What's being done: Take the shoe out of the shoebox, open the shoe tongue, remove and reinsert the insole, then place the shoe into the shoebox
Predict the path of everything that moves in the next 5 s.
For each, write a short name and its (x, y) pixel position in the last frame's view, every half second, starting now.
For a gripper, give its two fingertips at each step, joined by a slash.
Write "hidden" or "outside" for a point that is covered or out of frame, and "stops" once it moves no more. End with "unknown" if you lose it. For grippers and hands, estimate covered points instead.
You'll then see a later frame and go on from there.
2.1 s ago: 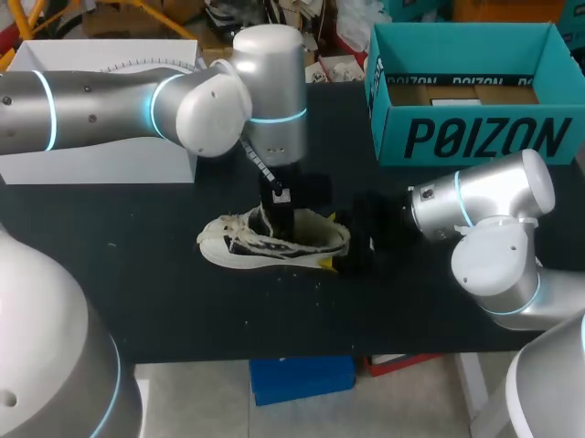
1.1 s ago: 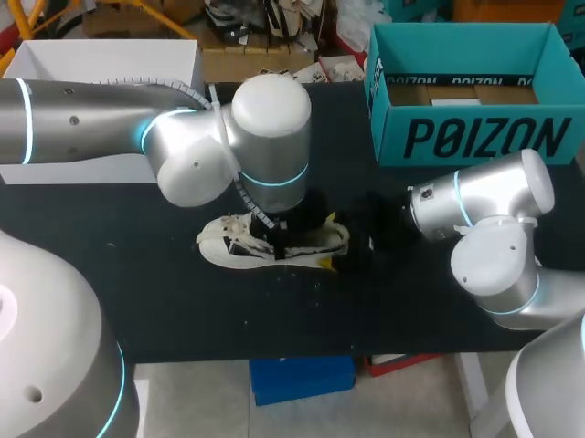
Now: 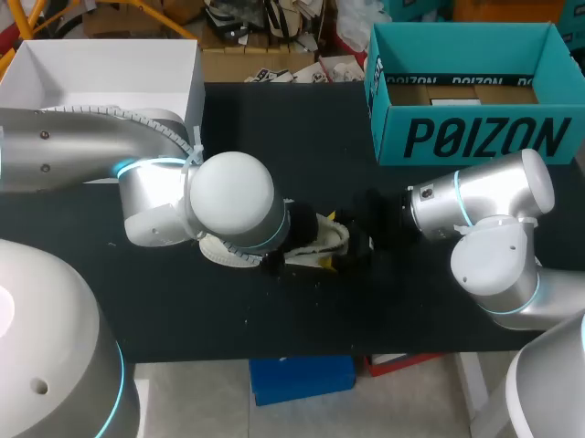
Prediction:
blue and white insole: hidden hidden (278, 241) (279, 239) (281, 237) (285, 237) (286, 237) (286, 237) (287, 237) (288, 236) (290, 231)
robot's left gripper: (279, 243)/(280, 244) (281, 247)/(282, 248) (280, 242)/(281, 243) (278, 237)/(278, 238) (283, 238)/(283, 239) (294, 236)/(295, 243) (300, 231)/(301, 252) (315, 232)/(314, 252) (327, 229)/(326, 247) (330, 239)/(329, 243) (321, 237)/(321, 241)

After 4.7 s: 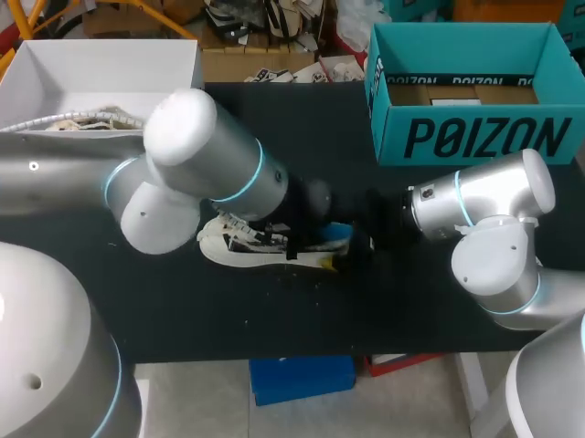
blue and white insole: (288, 235) (292, 228) (290, 199) (281, 176) (277, 151) (295, 118) (314, 99) stops
robot's left gripper: (325, 239)/(325, 243) (325, 227)/(325, 231) (315, 181)/(315, 184) (286, 170)/(286, 174) (290, 120)/(290, 123) (303, 74)/(302, 75) (319, 50)/(318, 51) stops
robot's right gripper: (318, 263)/(321, 231) (318, 263)/(321, 231) (318, 263)/(321, 231) (318, 263)/(321, 231) (318, 263)/(321, 231) (318, 263)/(321, 231) (318, 263)/(321, 231) (330, 263)/(333, 226) (341, 255)/(342, 217) (333, 247)/(334, 209) (325, 249)/(326, 211)

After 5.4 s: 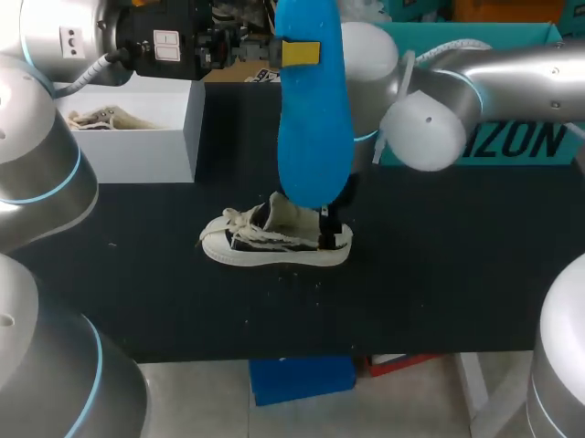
robot's right gripper: (322, 250)/(323, 212) (315, 249)/(317, 211) (319, 248)/(319, 210) (324, 249)/(326, 211) (324, 254)/(327, 217) (325, 259)/(328, 222) (325, 261)/(328, 225) (331, 253)/(334, 216) (334, 237)/(335, 198) (315, 228)/(314, 190) (299, 229)/(298, 193)

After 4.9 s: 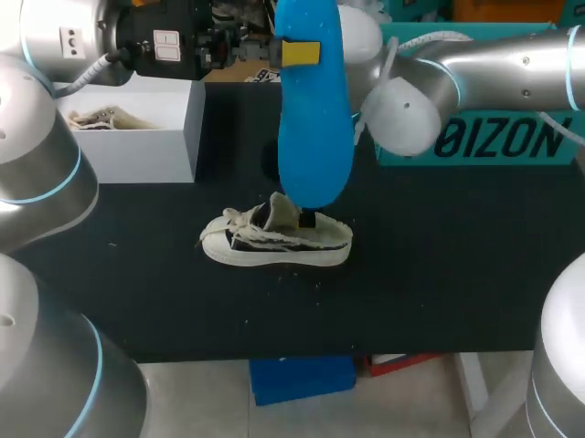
black and white canvas sneaker: (276, 235) (276, 234) (277, 232) (285, 219) (313, 185) (317, 175) (306, 177) (300, 186) (295, 196) (291, 207) (291, 214)
robot's right gripper: (301, 228)/(300, 192) (296, 229)/(297, 202) (295, 216)/(295, 215) (303, 205)/(303, 204) (327, 165)/(327, 164) (330, 162)/(331, 161) (326, 173)/(326, 173) (316, 186)/(317, 186) (305, 196)/(306, 196) (303, 212)/(304, 212) (307, 225)/(308, 225)

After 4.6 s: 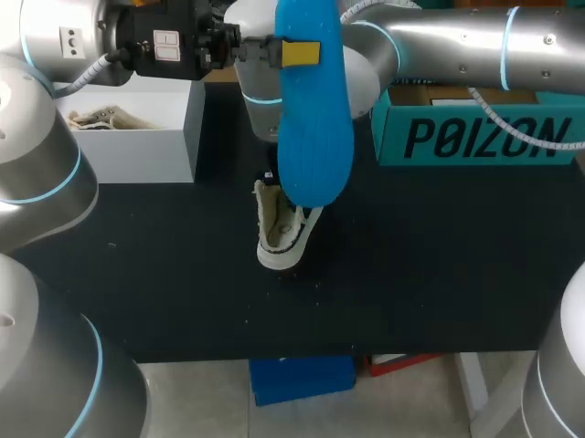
blue and white insole: (314, 99) (314, 99) (314, 99) (314, 99) (314, 99) (314, 99) (314, 99) (312, 102) (300, 112) (284, 147) (277, 181)
robot's left gripper: (319, 50)/(318, 51) (319, 50)/(318, 51) (319, 50)/(318, 51) (319, 50)/(318, 51) (319, 50)/(318, 51) (319, 50)/(318, 51) (319, 50)/(318, 51) (321, 55)/(321, 57) (307, 102)/(308, 107) (308, 140)/(308, 146) (280, 197)/(280, 203)
robot's right gripper: (304, 215)/(304, 215) (304, 227)/(312, 227) (289, 201)/(330, 210) (304, 174)/(349, 189) (316, 175)/(355, 196) (323, 160)/(354, 187) (329, 156)/(349, 185) (333, 153)/(345, 182) stops

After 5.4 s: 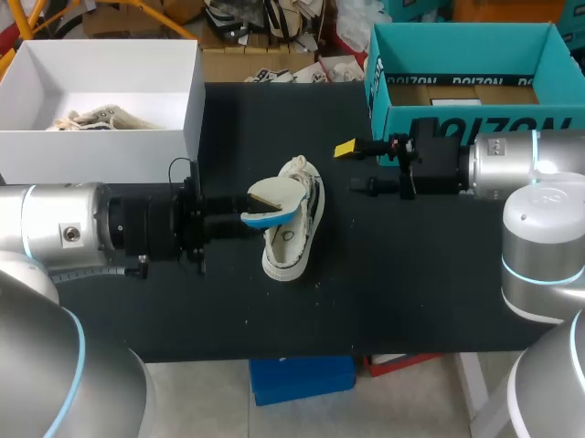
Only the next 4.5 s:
blue and white insole: (274, 202) (279, 225) (269, 243) (267, 228) (277, 214) (284, 199) (286, 194) stops
robot's left gripper: (279, 209)/(279, 214) (286, 249)/(286, 254) (269, 275)/(269, 278) (268, 262)/(268, 264) (280, 249)/(280, 251) (287, 230)/(287, 232) stops
robot's right gripper: (335, 154)/(346, 183) (335, 154)/(346, 183) (334, 154)/(345, 182) (334, 154)/(345, 182) (335, 154)/(345, 183) (335, 154)/(346, 183) (333, 155)/(344, 182) (315, 164)/(321, 188) (296, 165)/(304, 192) (288, 172)/(294, 192)

